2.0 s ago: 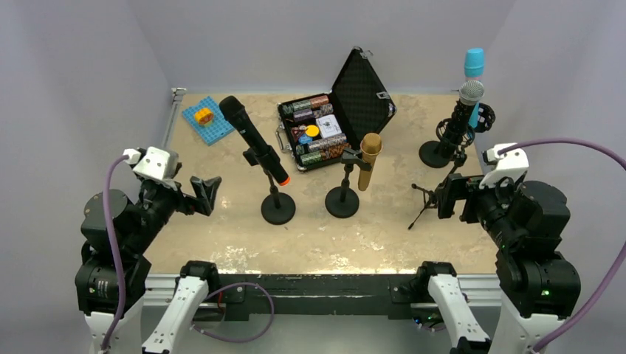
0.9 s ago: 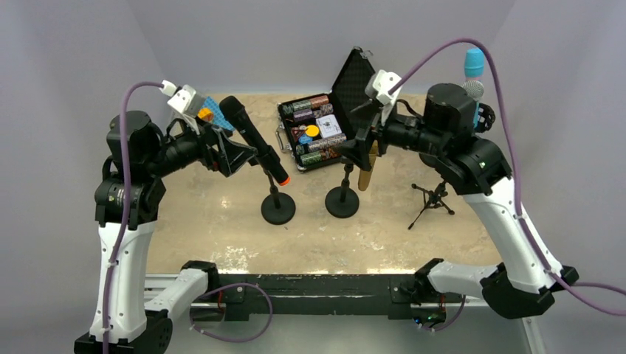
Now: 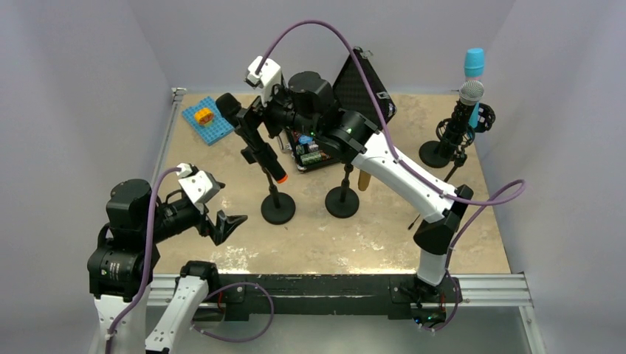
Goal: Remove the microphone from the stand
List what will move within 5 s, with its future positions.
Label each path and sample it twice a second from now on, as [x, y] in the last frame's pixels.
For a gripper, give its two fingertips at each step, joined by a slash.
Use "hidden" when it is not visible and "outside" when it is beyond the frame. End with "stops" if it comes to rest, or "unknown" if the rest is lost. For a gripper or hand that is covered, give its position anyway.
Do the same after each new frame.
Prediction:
black microphone with orange end: [250, 136] [256, 135] [268, 145] [277, 147] [279, 147] stops
black round-base microphone stand: [271, 188] [273, 188] [279, 192] [281, 195] stops
robot's left gripper: [225, 185]/[247, 214] [225, 189]/[247, 218] [230, 182]/[248, 214] [251, 148]/[266, 179] [271, 146]/[280, 176] [275, 152]/[281, 178] [277, 158]/[281, 176] [277, 158]/[282, 177] [278, 155]/[284, 178] [279, 149]/[285, 170] [279, 158]/[284, 175]
robot's right gripper: [236, 130]/[258, 102] [234, 126]/[250, 107] [250, 147]/[254, 132] [263, 155]/[261, 140] [263, 156]/[261, 141] [263, 155]/[261, 140] [263, 155]/[261, 140] [265, 153]/[263, 138] stops

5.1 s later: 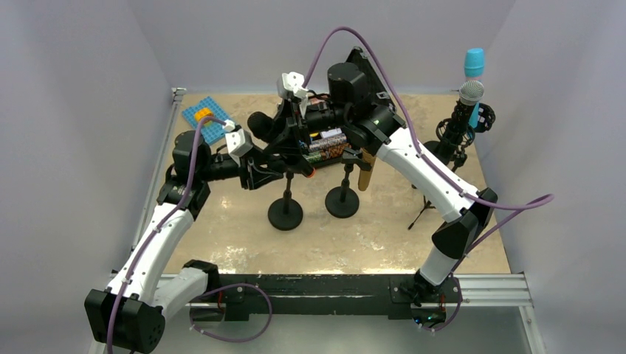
black microphone with orange end: [280, 143] [301, 129] [325, 119] [379, 170] [399, 229] [404, 248] [405, 252] stops
robot's left gripper: [280, 161]/[283, 173] [280, 162]/[283, 174] [268, 152]/[278, 177] [244, 139]/[260, 173] [222, 156]/[244, 192] [213, 160]/[237, 194] [219, 148]/[240, 179] [225, 150]/[246, 181] [229, 160]/[248, 193] [246, 156]/[261, 183] [235, 152]/[255, 172]
robot's right gripper: [264, 149]/[262, 135] [256, 107]/[255, 89] [303, 124]/[306, 103] [359, 176]/[364, 156] [382, 235]/[381, 218] [398, 263]/[394, 250] [394, 265]/[390, 253] [397, 275]/[387, 247] [393, 251]/[386, 217] [372, 199]/[374, 157] [297, 165]/[297, 129]

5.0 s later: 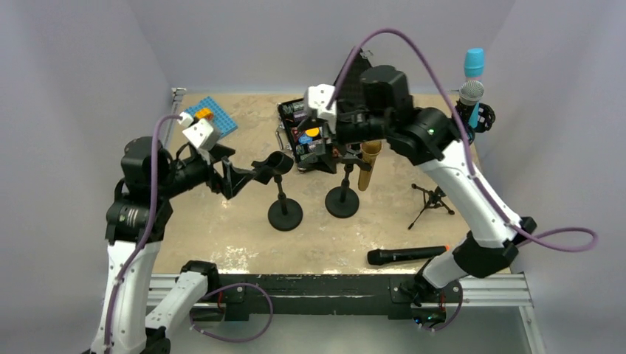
black round-base microphone stand: [280, 194] [280, 194] [283, 196] [295, 203] [304, 209] [304, 210] [306, 212] [306, 212] [306, 208] [293, 199] [282, 201]
robot's left gripper: [236, 151]/[256, 172] [222, 178]/[245, 194] [224, 186]/[247, 202] [248, 191]/[261, 215] [288, 182]/[290, 203] [306, 186]/[304, 203] [310, 201]/[304, 218] [311, 208]/[309, 220] [317, 199]/[316, 206] [297, 187]/[299, 194] [283, 189]/[291, 205]
robot's right gripper: [298, 164]/[298, 129] [273, 176]/[271, 145] [273, 176]/[272, 159] [292, 181]/[291, 164] [319, 193]/[314, 176] [318, 192]/[313, 175] [320, 194]/[315, 177] [319, 194]/[314, 177] [320, 191]/[315, 174] [316, 174]/[319, 159] [302, 170]/[306, 158]

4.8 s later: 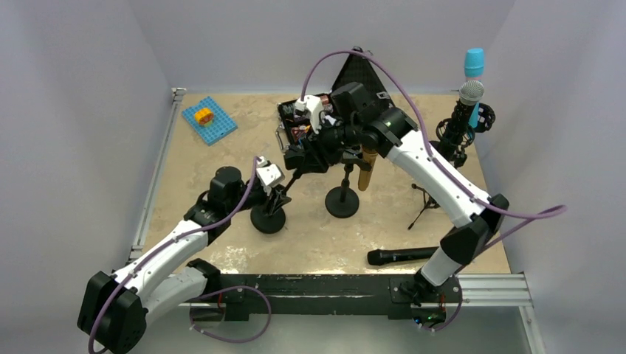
black round-base microphone stand: [281, 194] [286, 217] [286, 210] [287, 200] [287, 210] [288, 210] [289, 208] [293, 209] [296, 209] [299, 205] [295, 191]
robot's left gripper: [284, 188]/[290, 198] [287, 203]/[288, 224] [294, 211]/[293, 218] [290, 191]/[295, 199] [296, 201]/[297, 225] [300, 209]/[300, 219] [299, 189]/[302, 197] [295, 206]/[296, 227] [298, 205]/[297, 224] [306, 198]/[306, 208] [297, 190]/[299, 196]
robot's right gripper: [303, 170]/[308, 159] [321, 199]/[317, 182] [320, 201]/[315, 184] [306, 172]/[314, 161] [320, 201]/[317, 184] [321, 205]/[315, 189] [308, 174]/[314, 161] [322, 201]/[320, 183] [325, 207]/[318, 191] [325, 208]/[318, 191] [306, 169]/[312, 155]

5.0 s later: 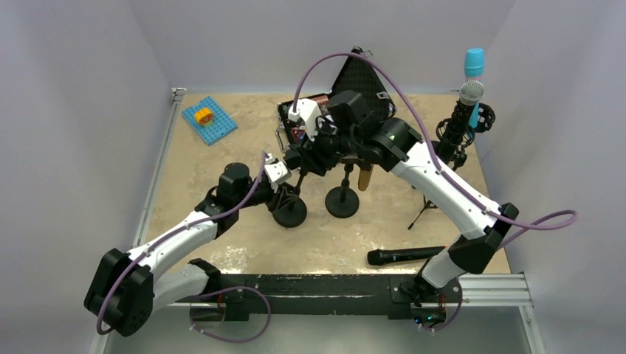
black round-base microphone stand: [293, 190] [291, 194] [287, 196] [287, 195] [288, 195] [287, 194] [258, 171] [245, 147] [243, 141] stops
robot's left gripper: [295, 190]/[298, 195] [275, 189]/[286, 209] [256, 194]/[268, 218] [265, 181]/[275, 210] [288, 163]/[293, 187] [290, 168]/[293, 185] [248, 145]/[259, 158] [236, 115]/[249, 125] [231, 112]/[249, 126] [218, 99]/[246, 117] [246, 114]/[266, 140]
robot's right gripper: [303, 167]/[310, 153] [299, 181]/[302, 164] [285, 188]/[286, 174] [290, 182]/[294, 148] [339, 186]/[346, 147] [341, 184]/[349, 147] [343, 187]/[351, 150] [348, 183]/[358, 146] [367, 154]/[391, 129] [358, 149]/[380, 129] [357, 152]/[368, 139]

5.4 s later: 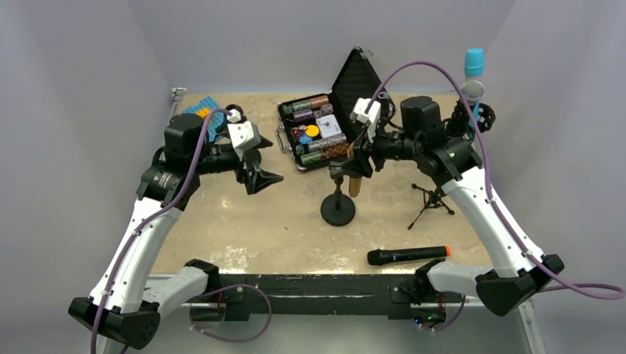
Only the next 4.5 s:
gold microphone: [357, 166] [327, 172] [323, 174] [323, 174] [323, 173] [323, 174] [324, 174] [325, 172] [327, 170] [339, 152]
black round-base microphone stand: [338, 198] [318, 213] [312, 214] [311, 214] [311, 213] [312, 213] [312, 213] [315, 211] [322, 207] [324, 206]
robot's left gripper: [273, 145]/[283, 176] [288, 158]/[295, 191] [298, 164]/[304, 190] [301, 165]/[306, 189] [308, 175]/[311, 187] [309, 174]/[311, 188] [310, 165]/[315, 185] [310, 173]/[312, 185] [313, 170]/[314, 183] [310, 176]/[311, 189]
robot's right gripper: [342, 165]/[348, 149] [309, 168]/[313, 153] [305, 169]/[310, 155] [306, 169]/[311, 155] [305, 169]/[311, 154] [306, 169]/[312, 154] [307, 170]/[313, 155] [307, 169]/[313, 154] [309, 160]/[314, 144] [314, 164]/[318, 147]

